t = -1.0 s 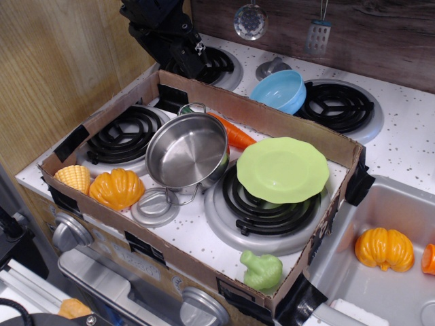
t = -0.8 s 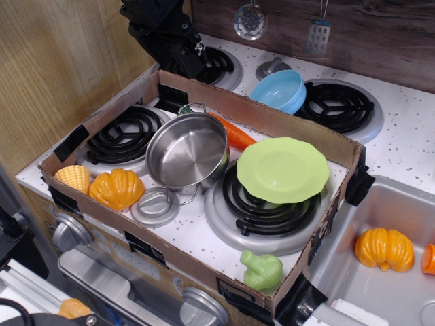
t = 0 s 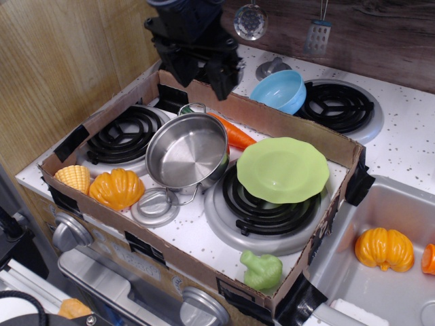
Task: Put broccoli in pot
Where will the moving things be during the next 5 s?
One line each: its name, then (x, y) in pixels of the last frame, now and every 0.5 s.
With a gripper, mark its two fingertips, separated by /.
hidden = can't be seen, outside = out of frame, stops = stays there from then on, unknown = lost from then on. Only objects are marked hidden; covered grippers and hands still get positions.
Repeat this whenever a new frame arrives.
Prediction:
green toy broccoli: (262, 270) (262, 270) (262, 270) (262, 270) (262, 270) (261, 269) (258, 266) (255, 265) (237, 229) (192, 157) (177, 143)
black robot gripper: (185, 86)/(222, 100) (201, 150)/(246, 164) (200, 189)/(247, 201) (211, 213)/(259, 223) (222, 237)/(270, 245) (232, 258)/(278, 264) (239, 267)/(273, 268) (242, 256)/(263, 259) (226, 217)/(245, 221) (183, 145)/(202, 151) (166, 121)/(188, 131)

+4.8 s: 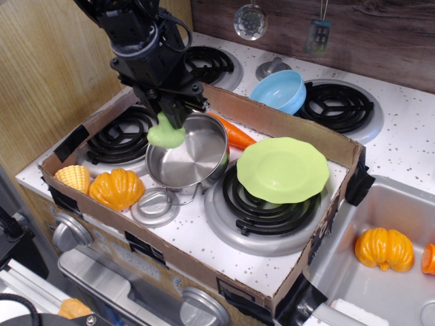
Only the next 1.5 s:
green toy broccoli: (167, 132) (193, 161) (180, 170) (171, 171)
black robot gripper: (158, 121)/(177, 128) (177, 121)/(204, 137) (181, 120)/(217, 141) (181, 120)/(220, 143)

